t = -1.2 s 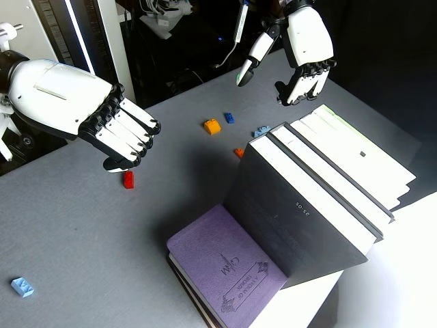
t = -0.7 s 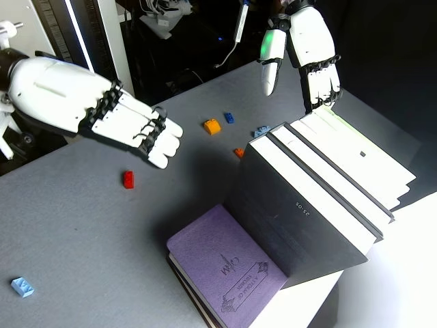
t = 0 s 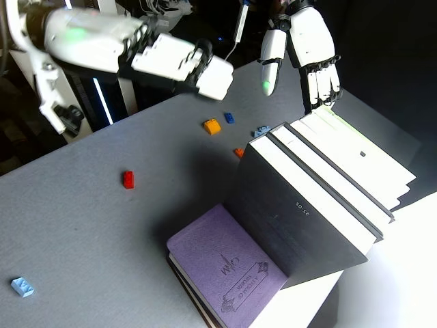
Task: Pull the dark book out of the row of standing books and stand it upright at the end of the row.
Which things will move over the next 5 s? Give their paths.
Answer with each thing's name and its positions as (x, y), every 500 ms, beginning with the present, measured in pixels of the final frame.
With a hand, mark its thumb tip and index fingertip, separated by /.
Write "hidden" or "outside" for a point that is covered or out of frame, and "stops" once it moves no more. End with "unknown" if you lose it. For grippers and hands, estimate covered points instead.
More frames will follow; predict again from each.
black hardcover Beatles book: (296, 197) (296, 197) (296, 197) (296, 197) (296, 197) (293, 191) (284, 176) (265, 156) (247, 140) (237, 133) (226, 131)
left robot hand: (188, 77)/(231, 70) (231, 83)/(275, 63) (274, 89)/(320, 56) (297, 99)/(343, 65) (287, 115)/(333, 100) (274, 120)/(314, 113) (255, 108)/(282, 94) (229, 96)/(253, 85) (209, 88)/(230, 79) (199, 87)/(219, 77) (191, 88)/(209, 79)

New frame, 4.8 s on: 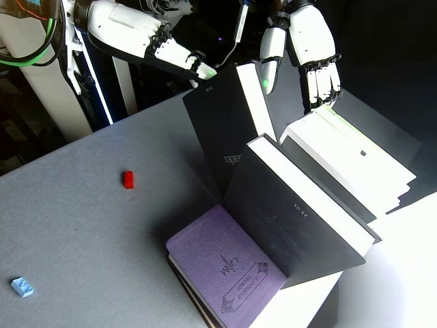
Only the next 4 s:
black hardcover Beatles book: (233, 131) (218, 130) (212, 133) (213, 143) (213, 151) stops
left robot hand: (195, 87)/(216, 77) (184, 90)/(199, 82) (176, 94)/(187, 87) (177, 112)/(190, 109) (168, 122)/(182, 127) (159, 103)/(178, 111) (150, 98)/(167, 110) (137, 114)/(147, 134) (130, 123)/(135, 148)
right robot hand: (266, 94)/(312, 116) (266, 93)/(312, 116) (266, 94)/(312, 116) (266, 93)/(312, 116) (266, 93)/(312, 116) (266, 94)/(312, 116) (267, 94)/(304, 112) (268, 94)/(290, 105) (268, 94)/(282, 100)

